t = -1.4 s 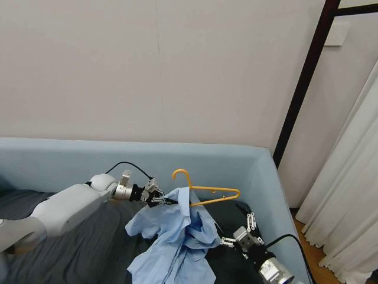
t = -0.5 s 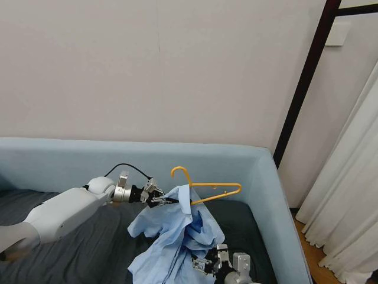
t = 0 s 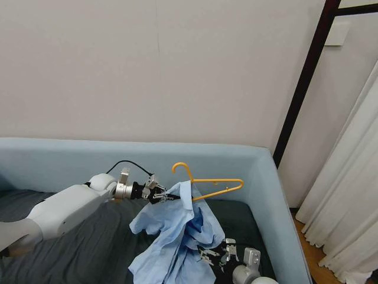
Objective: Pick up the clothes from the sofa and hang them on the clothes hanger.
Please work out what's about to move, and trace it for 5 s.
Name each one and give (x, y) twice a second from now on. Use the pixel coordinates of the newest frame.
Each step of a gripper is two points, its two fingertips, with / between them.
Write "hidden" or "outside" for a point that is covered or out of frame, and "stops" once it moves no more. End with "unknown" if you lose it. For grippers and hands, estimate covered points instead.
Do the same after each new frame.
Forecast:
light blue shirt: (177, 237) (177, 238) (177, 239) (177, 239) (176, 240) (177, 239) (178, 239) (179, 238) (179, 238) (182, 236) (191, 233)
orange clothes hanger: (194, 187) (195, 188) (196, 190) (195, 191) (192, 191) (189, 194) (184, 198) (180, 202) (179, 204) (184, 202) (198, 198)
robot's left gripper: (179, 197)/(179, 197) (178, 199)/(178, 199) (179, 199)/(179, 200) (180, 201)/(180, 201) (177, 202)/(177, 202) (172, 199)/(172, 199) (171, 197)/(171, 197) (162, 205)/(162, 205) (161, 206)/(161, 206) (162, 205)/(162, 205) (180, 200)/(180, 200)
robot's right gripper: (218, 248)/(199, 246) (217, 252)/(201, 252) (214, 249)/(202, 249) (209, 247)/(206, 247) (207, 245)/(207, 245) (225, 241)/(225, 241) (244, 221)/(244, 221) (249, 208)/(249, 208) (247, 201)/(246, 201) (238, 199)/(238, 199) (235, 191)/(235, 191)

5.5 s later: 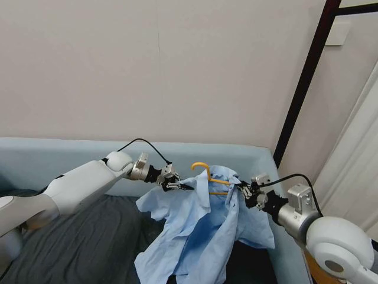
light blue shirt: (203, 226) (207, 217) (216, 208) (220, 204) (215, 204) (211, 205) (215, 208) (217, 208) (224, 204) (229, 189) (235, 171)
orange clothes hanger: (210, 183) (218, 163) (224, 155) (224, 151) (220, 151) (217, 153) (226, 159) (229, 158) (237, 152) (243, 135) (246, 116)
robot's left gripper: (192, 187)/(192, 188) (199, 171)/(199, 171) (204, 160)/(204, 160) (207, 157)/(207, 158) (200, 155)/(200, 155) (199, 160)/(199, 160) (208, 165)/(208, 165) (208, 165)/(208, 166) (212, 163)/(212, 163) (222, 143)/(223, 144) (224, 123)/(224, 123)
robot's right gripper: (235, 181)/(235, 181) (230, 177)/(230, 177) (231, 169)/(231, 169) (228, 181)/(228, 181) (249, 179)/(237, 188) (254, 163)/(230, 166) (257, 171)/(236, 171) (256, 167)/(246, 168) (260, 161)/(259, 161) (273, 135)/(273, 135) (283, 118)/(283, 118)

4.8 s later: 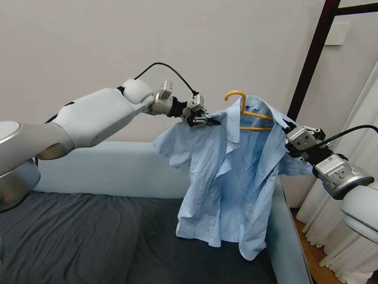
light blue shirt: (232, 170) (240, 172) (248, 174) (249, 175) (242, 177) (241, 185) (245, 193) (248, 198) (244, 201) (242, 201) (245, 197)
orange clothes hanger: (244, 115) (248, 116) (252, 116) (248, 116) (238, 121) (234, 135) (239, 148) (243, 155) (241, 156) (241, 156) (247, 148)
robot's left gripper: (218, 123)/(218, 123) (236, 126)/(236, 127) (235, 126)/(235, 126) (223, 124)/(223, 125) (214, 127)/(214, 127) (211, 140)/(211, 141) (216, 153)/(216, 153) (222, 159)/(222, 160) (220, 162)/(220, 163) (219, 152)/(218, 160) (205, 142)/(204, 164)
robot's right gripper: (282, 123)/(282, 123) (278, 123)/(278, 123) (266, 137)/(259, 144) (271, 135)/(249, 154) (276, 124)/(249, 144) (288, 132)/(269, 152) (283, 149)/(267, 171) (274, 163)/(267, 173) (267, 172)/(265, 174) (264, 171)/(263, 172) (275, 164)/(273, 165)

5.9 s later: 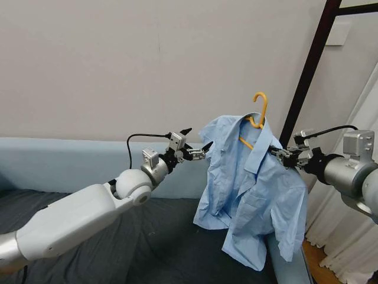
light blue shirt: (251, 188) (249, 189) (246, 190) (247, 191) (246, 190) (249, 189) (249, 190) (276, 178) (303, 168) (318, 164) (327, 171)
orange clothes hanger: (256, 134) (252, 135) (249, 137) (250, 138) (249, 138) (256, 138) (253, 138) (286, 115) (319, 99) (346, 92) hidden
robot's left gripper: (192, 130)/(211, 142) (201, 140)/(221, 149) (218, 142)/(236, 149) (219, 145)/(225, 148) (225, 146)/(225, 146) (230, 142)/(230, 142) (214, 149)/(220, 151) (166, 177)/(188, 183) (143, 201)/(168, 202) (128, 224)/(155, 223) (129, 228)/(156, 228)
robot's right gripper: (271, 147)/(269, 148) (267, 149)/(265, 149) (263, 151)/(261, 152) (265, 151)/(263, 152) (264, 151)/(262, 151) (271, 150)/(269, 150) (268, 148)/(266, 149) (288, 132)/(286, 132) (338, 105)/(335, 105) (366, 97)/(363, 97) outside

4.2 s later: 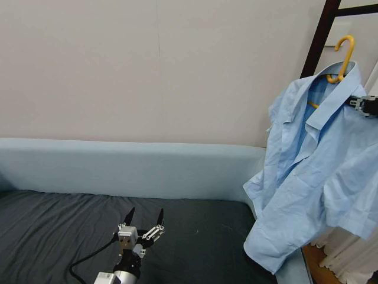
light blue shirt: (314, 164) (321, 164) (331, 176) (334, 158) (336, 137) (334, 119) (326, 104) (324, 108) (323, 112) (325, 113) (322, 115)
orange clothes hanger: (333, 93) (354, 91) hidden hidden hidden (357, 57) (354, 35) (353, 36) (353, 36) (353, 36) (350, 41)
robot's left gripper: (135, 208)/(161, 209) (128, 228)/(156, 228) stops
robot's right gripper: (352, 99)/(348, 99) (376, 94)/(373, 94) outside outside (373, 85)/(370, 85) (370, 72)/(367, 72) (366, 47)/(363, 48) (359, 44)/(355, 44) (358, 50)/(355, 50) (358, 47)/(355, 47) (363, 51)/(348, 51)

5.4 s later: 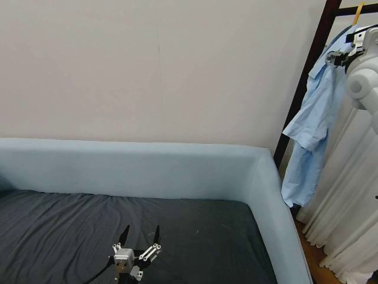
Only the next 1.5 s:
robot's right gripper: (365, 44)/(333, 49) (331, 64)/(299, 67) (280, 134)/(257, 136) (300, 191)/(274, 194)

